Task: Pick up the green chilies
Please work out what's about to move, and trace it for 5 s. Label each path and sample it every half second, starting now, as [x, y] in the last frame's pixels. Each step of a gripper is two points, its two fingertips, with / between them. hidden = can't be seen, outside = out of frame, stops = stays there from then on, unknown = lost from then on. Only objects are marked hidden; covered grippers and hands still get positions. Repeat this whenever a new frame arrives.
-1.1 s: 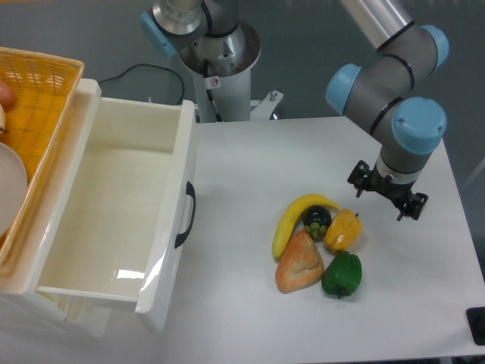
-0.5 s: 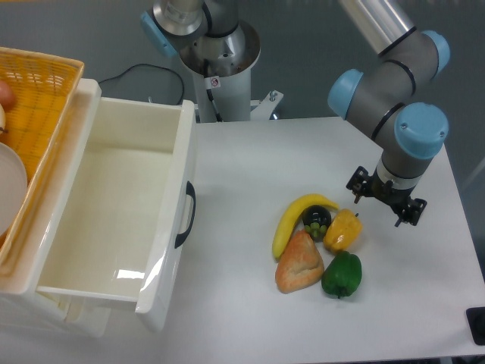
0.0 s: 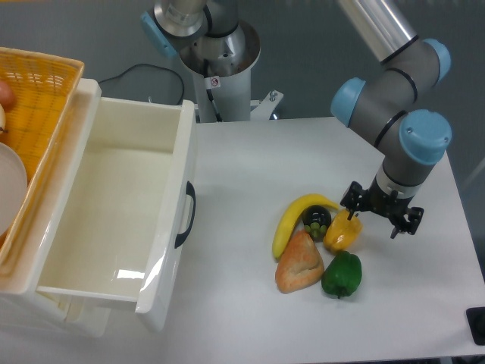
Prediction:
green bell pepper: [342, 275] [342, 275] [342, 275] [342, 275] [342, 275] [343, 276] [344, 278] [344, 278] [345, 278] [347, 280] [354, 277]
gripper: [392, 233]/[353, 215] [399, 249]/[357, 238] [388, 258]/[346, 247] [380, 267]/[339, 256] [375, 272]/[335, 260] [368, 275]/[333, 264] [369, 275]/[331, 263] [374, 272]/[334, 260] [371, 274]/[331, 262] [363, 276]/[338, 268] [361, 273]/[348, 270]

